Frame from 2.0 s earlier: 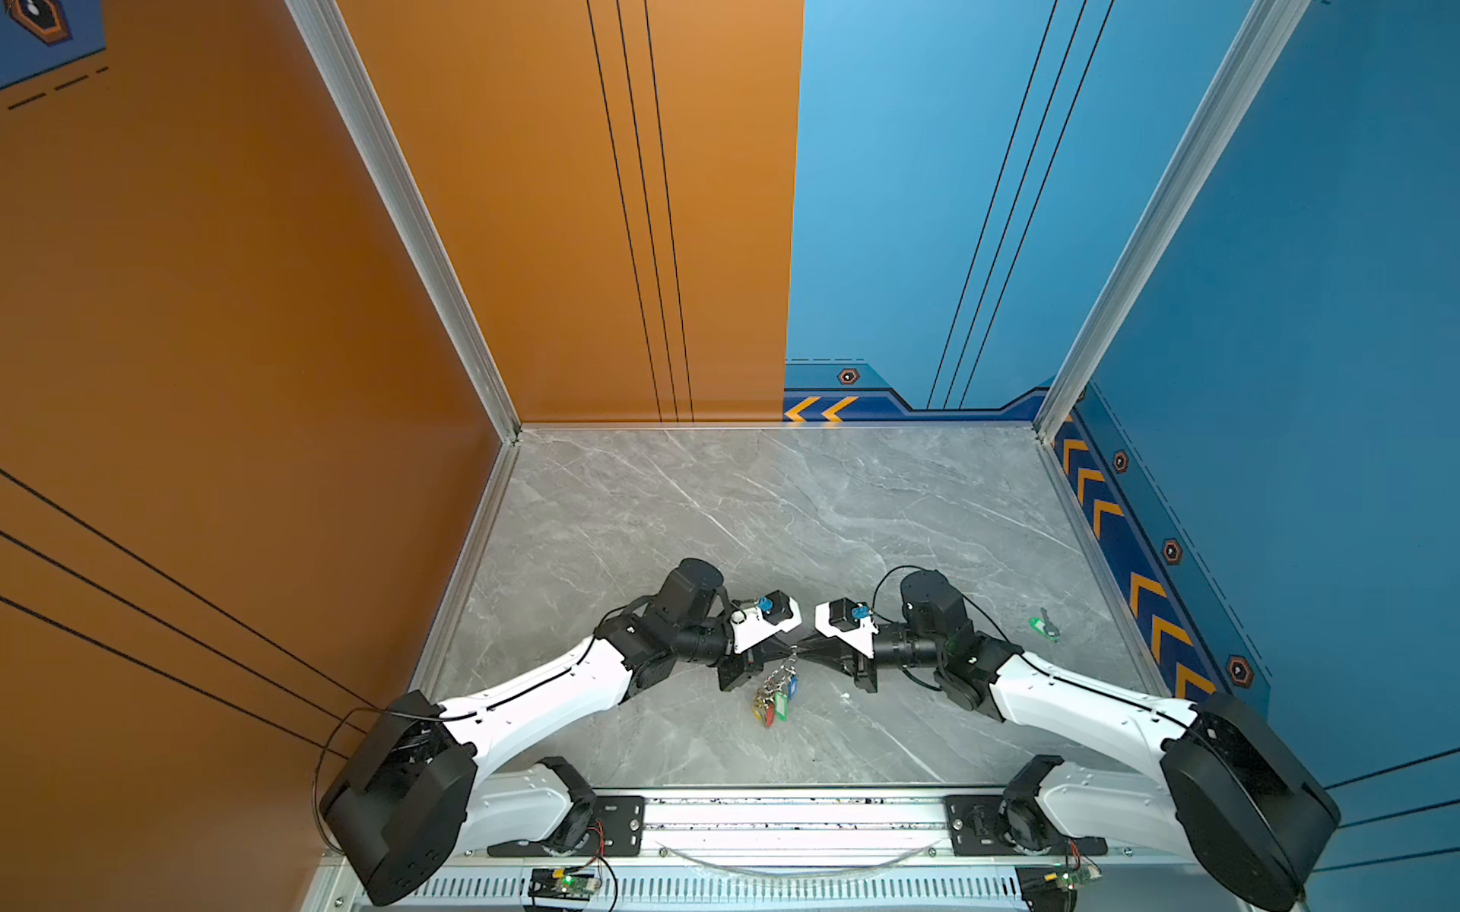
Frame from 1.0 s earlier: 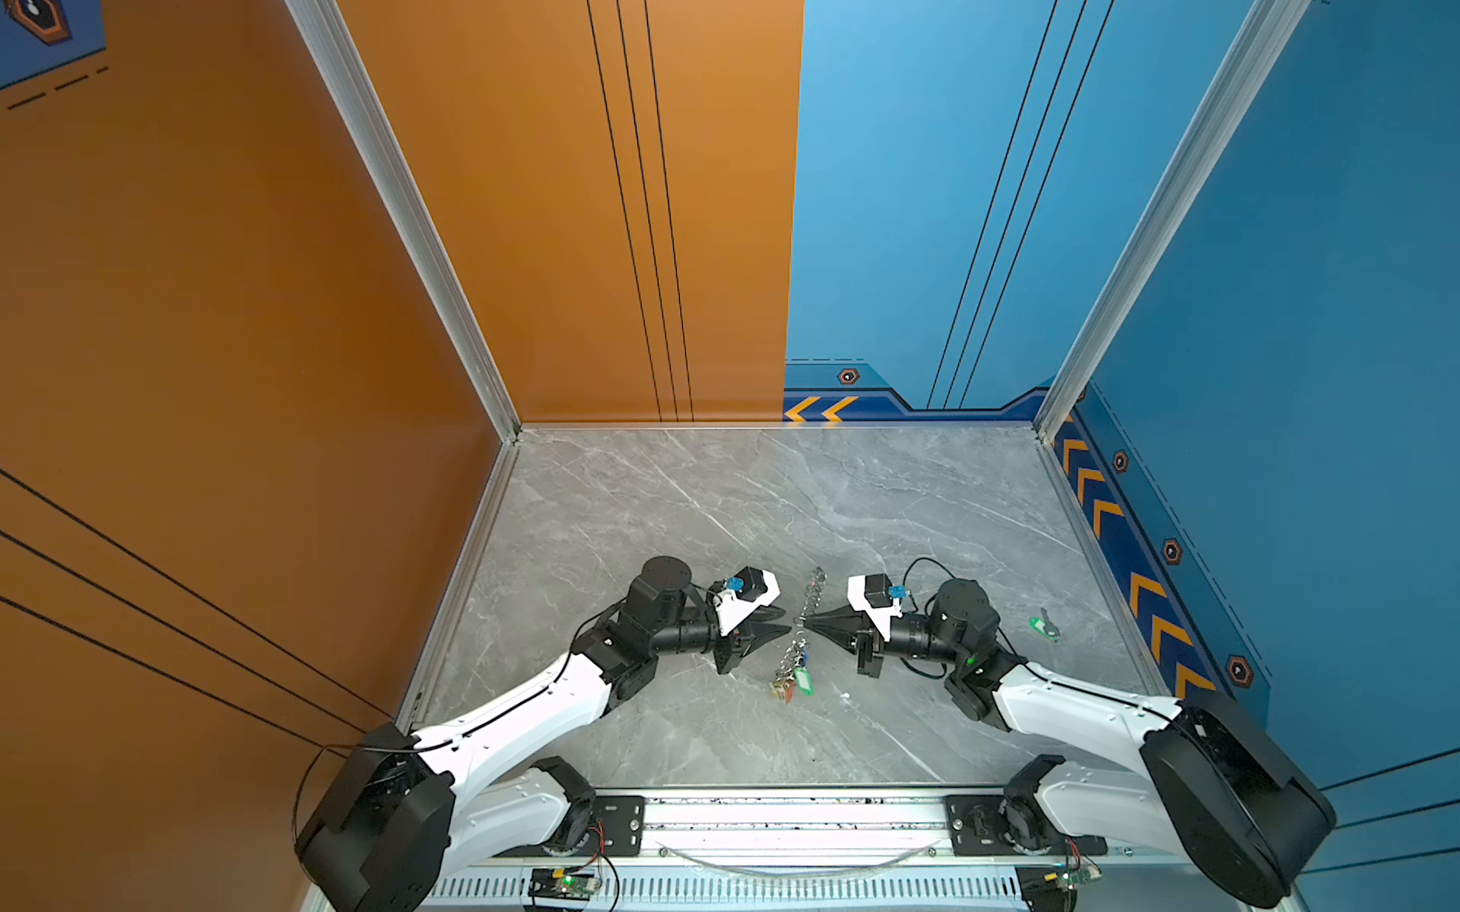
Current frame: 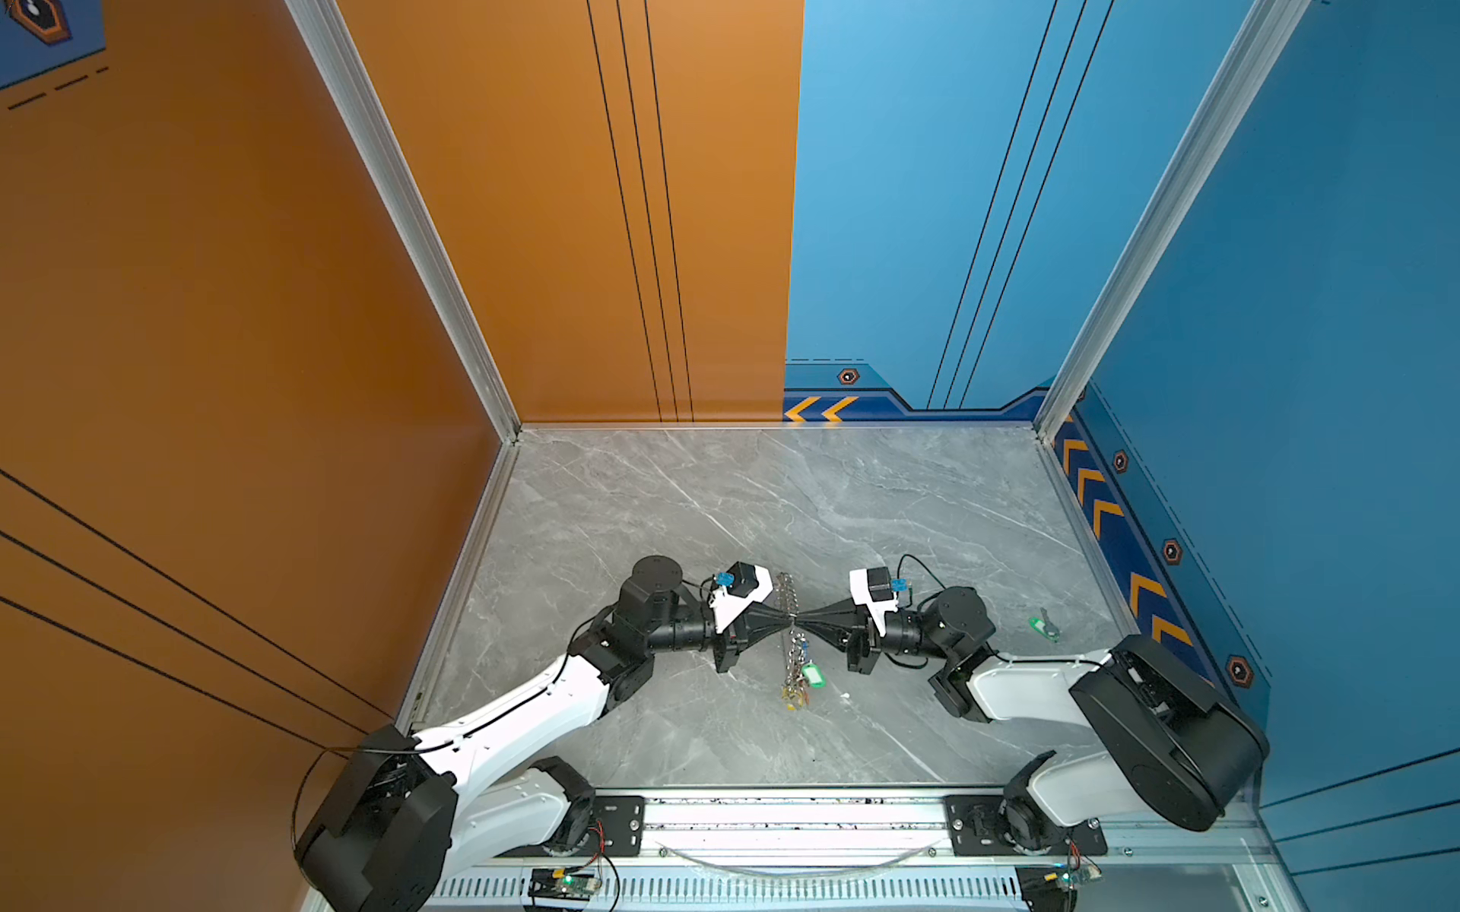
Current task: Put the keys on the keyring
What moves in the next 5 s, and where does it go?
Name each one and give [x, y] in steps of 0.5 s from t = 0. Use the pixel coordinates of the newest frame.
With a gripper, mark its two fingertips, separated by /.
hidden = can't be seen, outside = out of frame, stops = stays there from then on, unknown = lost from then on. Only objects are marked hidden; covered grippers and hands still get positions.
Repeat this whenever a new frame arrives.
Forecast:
large metal keyring with keys: [792, 636] [789, 634] [789, 657] [787, 668] [790, 664] [794, 657] stops
key with green tag: [810, 668] [805, 666] [801, 689] [799, 698] [801, 694] stops
robot's left gripper: [787, 617]/[788, 622] [788, 621]/[788, 621] [786, 644]/[786, 645] [787, 653]/[787, 654] [786, 656]/[787, 656] [783, 621]/[787, 633] [780, 617]/[784, 631] [786, 628]/[788, 641] stops
robot's right gripper: [796, 620]/[796, 619] [795, 620]/[795, 613] [801, 643]/[801, 626] [795, 658]/[795, 647] [793, 655]/[793, 653] [795, 647]/[795, 645] [806, 630]/[806, 628] [802, 628]/[802, 626] stops

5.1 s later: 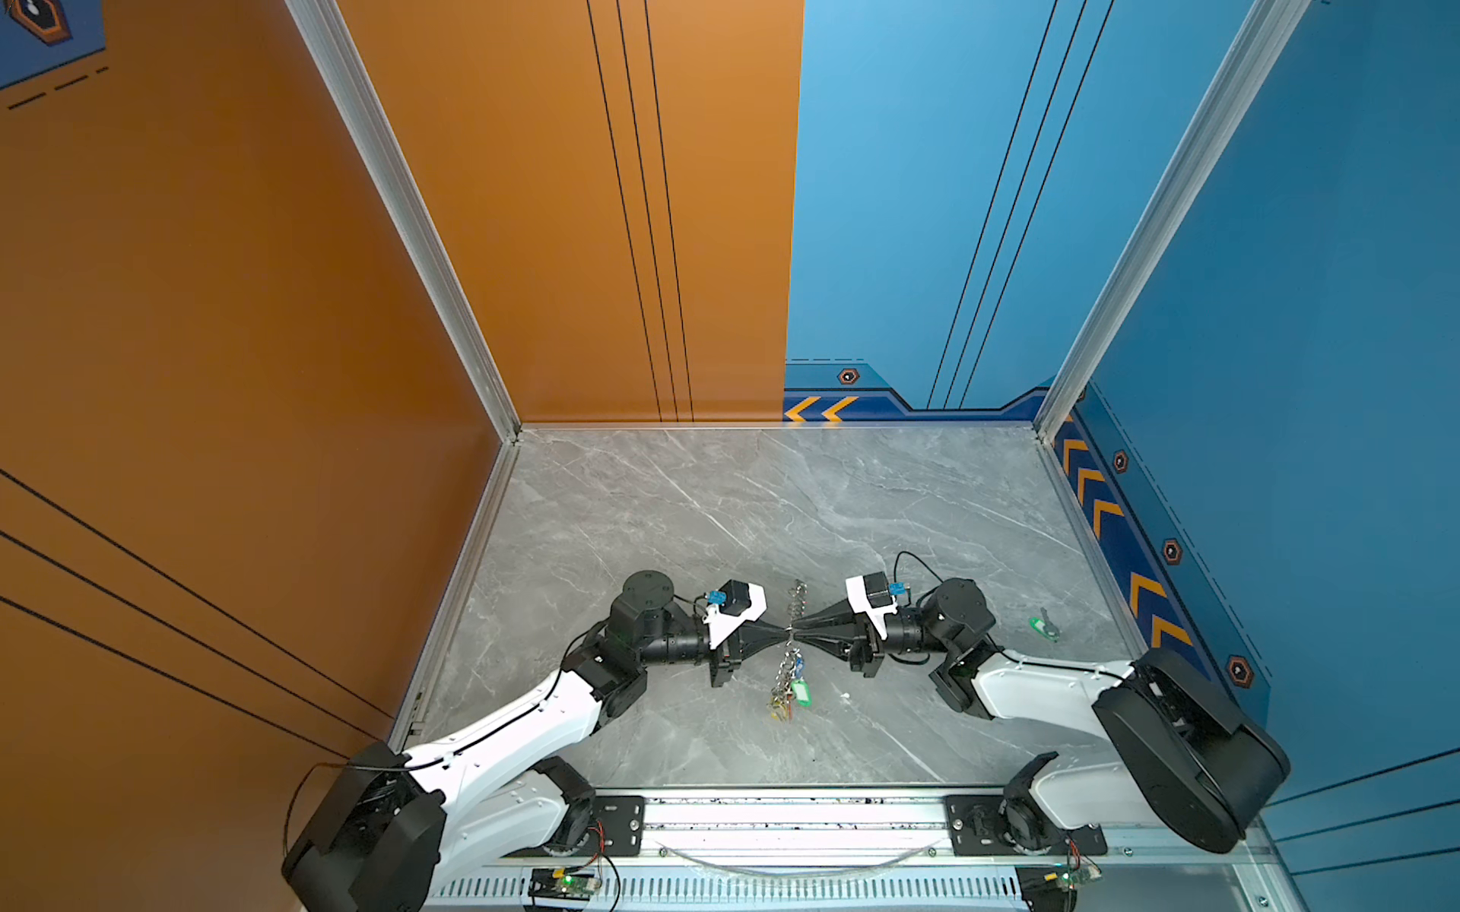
large metal keyring with keys: [792, 648] [796, 663] [794, 663] [793, 663] [792, 662] [794, 659] [795, 656] [791, 650] [774, 639] [757, 627] [757, 626]
key with green tag: [801, 686] [814, 675] [809, 684] [804, 692] [801, 697] [802, 694] [803, 692] [802, 684] [798, 663] [794, 643] [794, 643]
robot's left gripper: [787, 634]/[787, 635] [787, 640]/[787, 640] [787, 645]/[787, 645] [789, 653]/[789, 653] [788, 642]/[790, 652] [788, 632]/[791, 642] [791, 641]/[792, 645] [788, 636]/[788, 636] [777, 617]/[777, 617] [759, 614]/[759, 614] [758, 611]/[758, 611]
robot's right gripper: [795, 635]/[794, 625] [798, 652]/[798, 638] [799, 653]/[799, 640] [795, 653]/[796, 647] [795, 651]/[795, 650] [800, 644]/[800, 642] [799, 645]/[799, 644] [803, 650]/[805, 625] [839, 602]/[859, 580] [976, 556]/[1015, 569] [1042, 600]/[1081, 627]

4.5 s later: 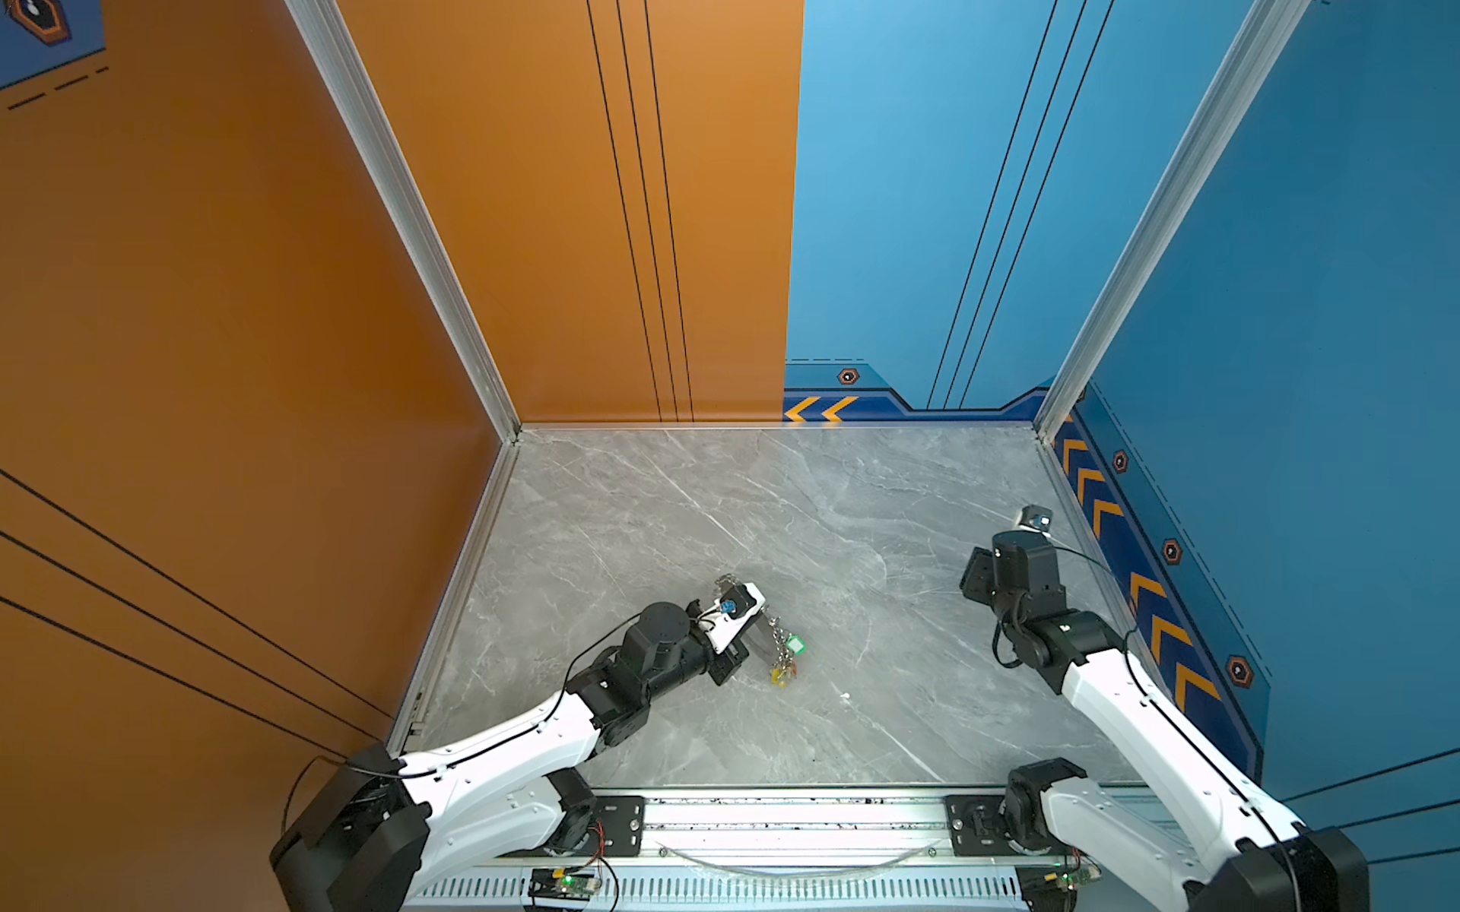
key with green tag: hidden hidden hidden hidden hidden hidden [1040, 613] [1038, 611] hidden [856, 634] [842, 634]
robot's right gripper: [976, 556]/[1015, 569] [1042, 600]/[1081, 627] [1033, 618]/[1067, 641] [1005, 607]/[1031, 622] [1003, 594]/[1029, 608] [998, 600]/[1023, 613] [1027, 588]/[1056, 607] [1022, 599]/[1047, 615] [939, 591]/[962, 601] [843, 617]/[865, 619] [848, 624]/[864, 623]

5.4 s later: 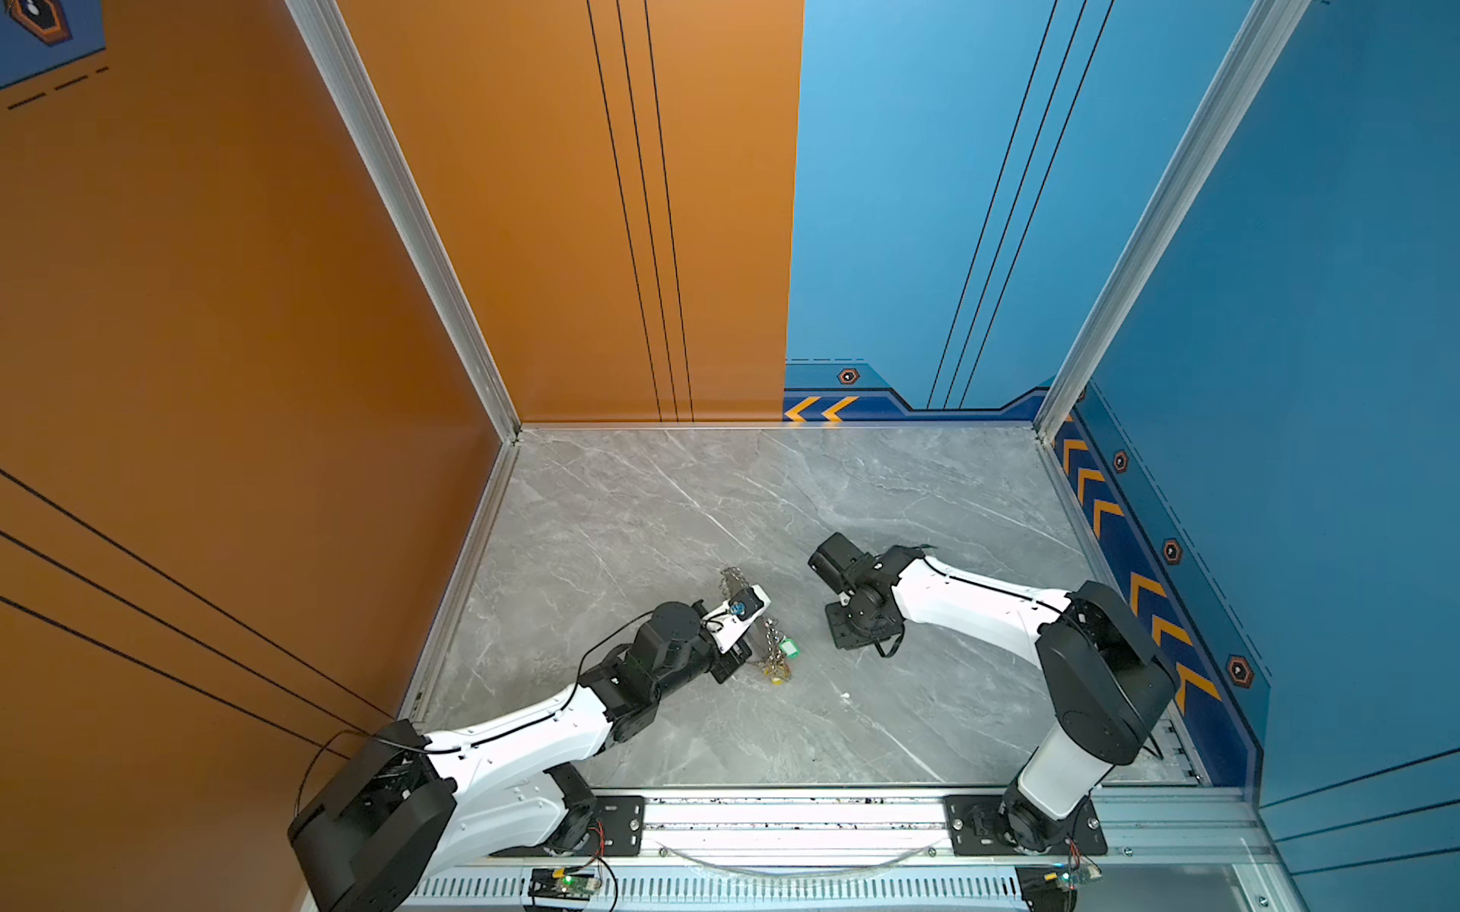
key with green tag: hidden hidden [835, 629] [844, 640] [852, 674] hidden hidden [853, 684] stops
robot's right gripper: [848, 636]/[862, 633] [817, 634]/[831, 629] [810, 608]/[823, 605] [833, 623]/[846, 622] [853, 665]/[866, 663] [845, 670]/[858, 669] stops

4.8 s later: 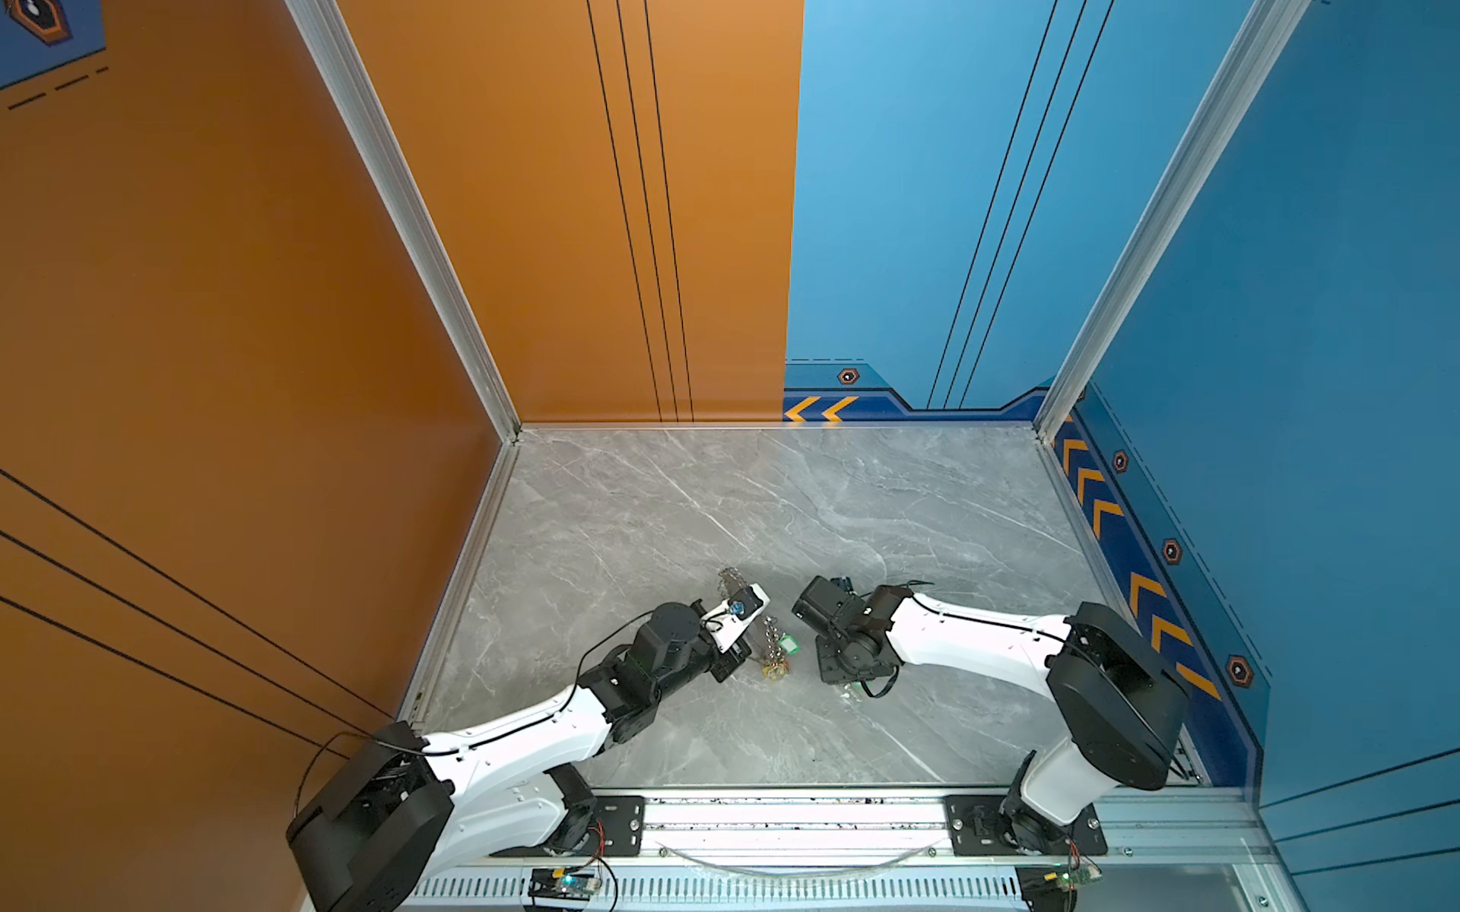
robot's right gripper: [840, 667]/[848, 666] [845, 670]/[846, 670] [865, 685]/[866, 685] [868, 685]/[869, 684] [860, 671]/[874, 663] [864, 685]/[875, 682] [867, 687]/[876, 686] [864, 686]/[872, 685] [866, 686]/[867, 686] [864, 683]/[865, 683] [870, 694]/[871, 693]

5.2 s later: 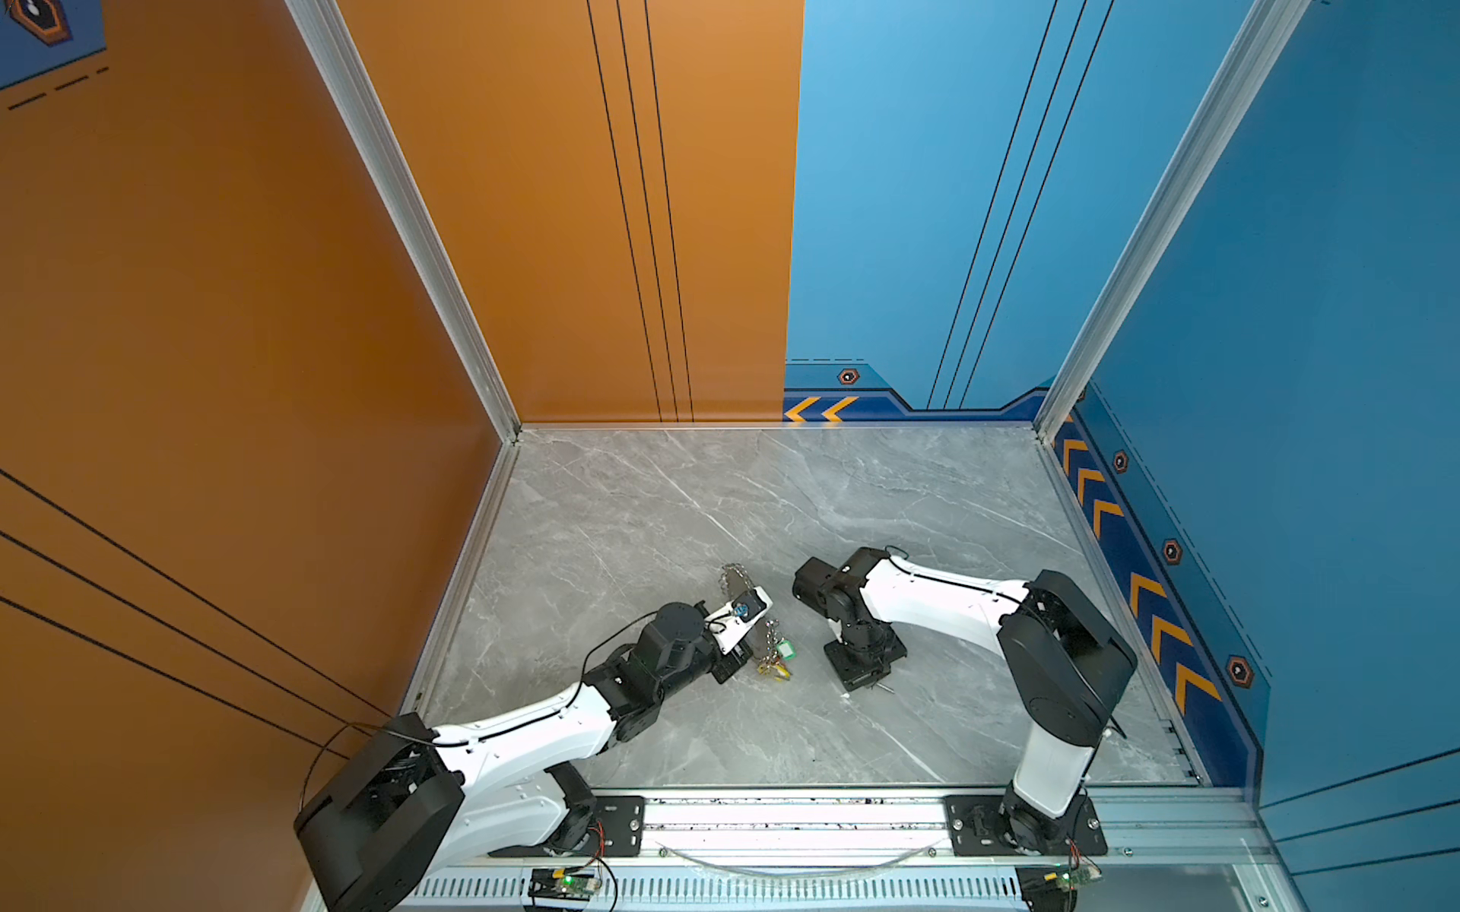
robot's right gripper: [868, 685]/[869, 684] [870, 689]/[871, 688] [863, 690]/[874, 683] [871, 690]/[886, 686] [869, 691]/[880, 690] [868, 687]/[876, 687] [869, 691]/[875, 692] [868, 691]/[873, 691] [872, 689]/[873, 689] [867, 656]/[868, 656] [857, 658]/[858, 657]

